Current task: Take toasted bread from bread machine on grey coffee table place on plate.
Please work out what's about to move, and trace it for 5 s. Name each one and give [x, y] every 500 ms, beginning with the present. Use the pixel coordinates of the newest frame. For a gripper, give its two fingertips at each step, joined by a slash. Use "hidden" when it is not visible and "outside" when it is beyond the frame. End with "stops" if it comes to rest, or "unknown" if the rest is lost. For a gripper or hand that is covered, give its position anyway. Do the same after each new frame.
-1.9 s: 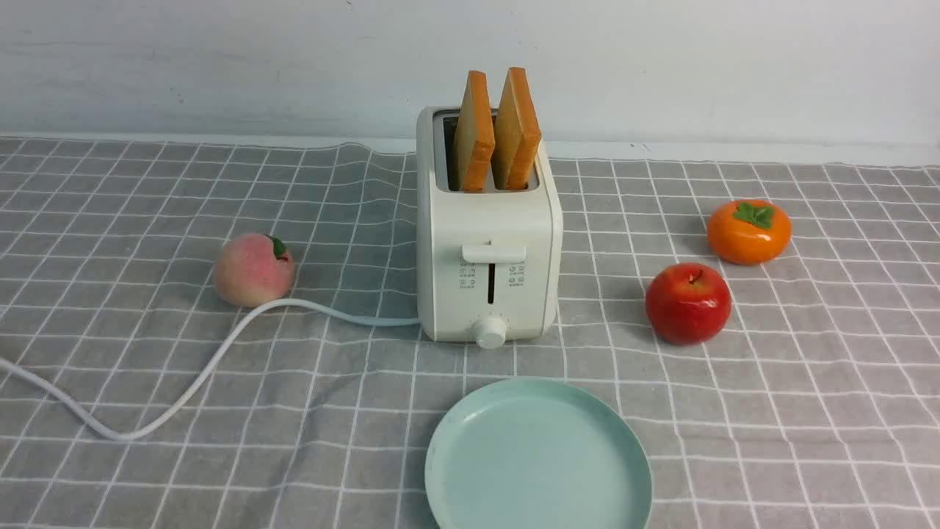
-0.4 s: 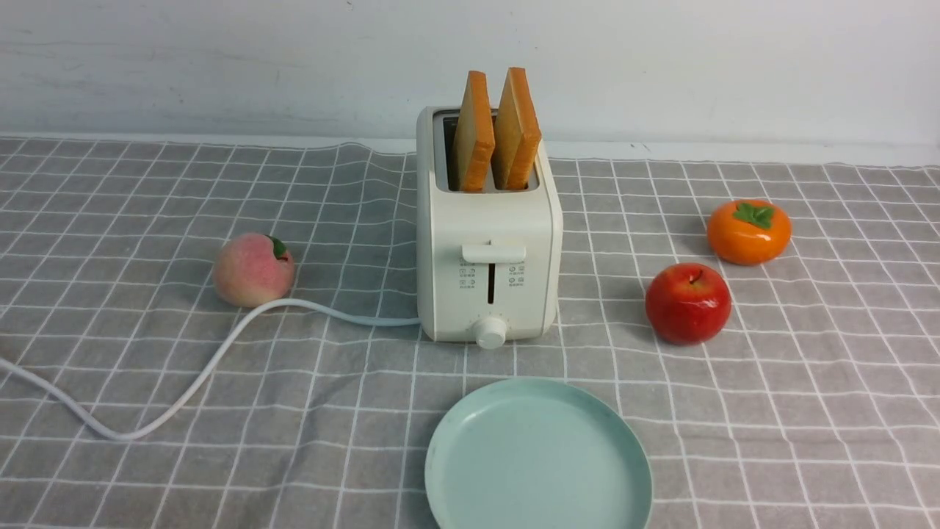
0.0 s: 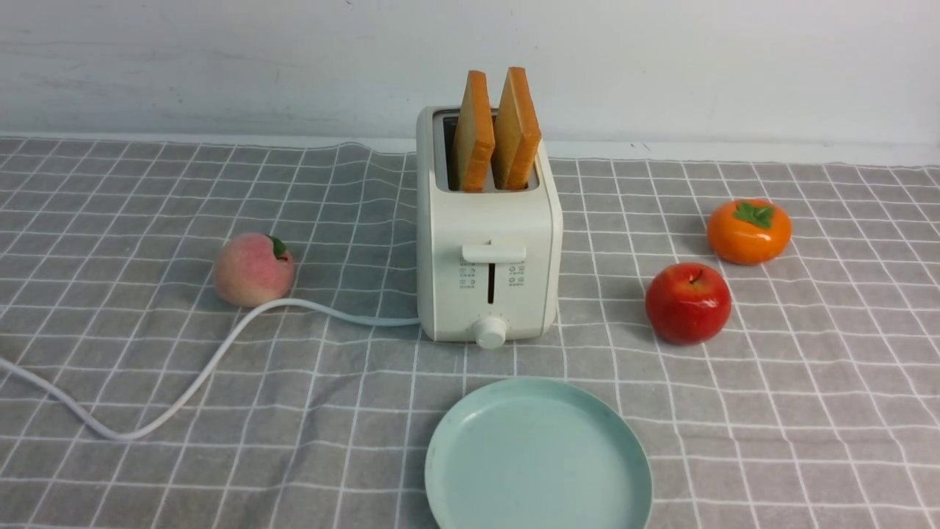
toast slice: [515, 135] [515, 135] [515, 135] [515, 135] [515, 135] [517, 125] [573, 115] [740, 276] [497, 423] [521, 454] [533, 469]
robot's left gripper: outside outside outside [84, 392]/[124, 380] [142, 378]/[182, 383] [150, 385]/[190, 389] [151, 385]/[191, 389] [171, 388]/[209, 390] [193, 378]/[230, 377] [194, 362]/[231, 361] [280, 183]/[316, 178]
robot's right gripper: outside outside [924, 178]/outside [611, 189]/[636, 193] [519, 113]/[564, 112] [516, 127]/[541, 127] [594, 4]/[605, 3] [747, 256]/[758, 256] [543, 381]/[550, 384] [562, 393]/[587, 398] [736, 243]/[770, 235]

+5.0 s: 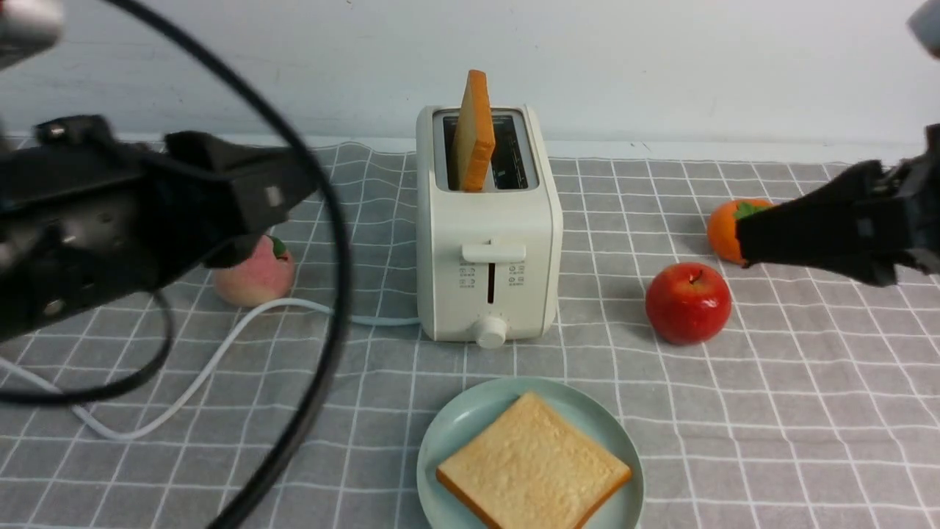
toast slice: [474, 137] [474, 137] [474, 137] [470, 137] [471, 136] [465, 135] [462, 163] [494, 309] [553, 437] [577, 473] [571, 475]
light green plate: [530, 463] [530, 463] [530, 463] [530, 463] [530, 463] [530, 463] [530, 463] [530, 463] [535, 465] [554, 473] [554, 473]
robot's left gripper: [280, 183]/[316, 178] [426, 128]/[472, 131] [471, 107]/[530, 114] [412, 107]/[464, 106] [445, 103]/[494, 102] [453, 131]/[497, 130] [433, 72]/[446, 72] [321, 120]/[338, 123] [544, 394]/[557, 396] [524, 414]/[552, 417] [457, 380]/[522, 394]
robot's right gripper: [736, 243]/[770, 235] [847, 303]/[887, 285] [846, 351]/[889, 336] [843, 362]/[884, 346] [843, 360]/[884, 344] [843, 360]/[885, 344] [843, 361]/[885, 345] [842, 361]/[884, 345] [842, 356]/[883, 341] [842, 361]/[883, 345] [851, 352]/[877, 342]

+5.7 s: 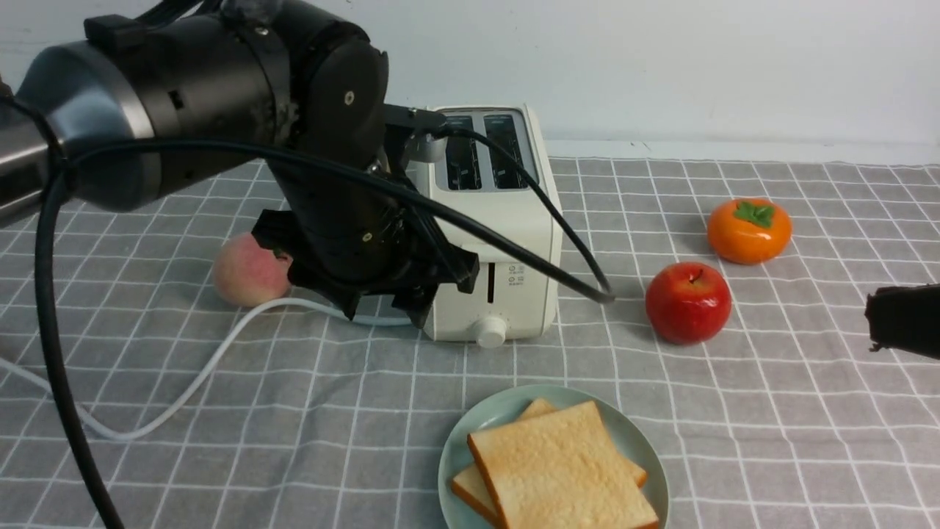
robot's left gripper: [359, 302]/[420, 315] [353, 294]/[360, 295] [242, 157]/[242, 157] [14, 299]/[14, 299] outside outside outside outside outside outside outside
robot's right gripper: [873, 317]/[873, 317] [938, 313]/[939, 312] outside outside outside outside outside outside outside outside outside

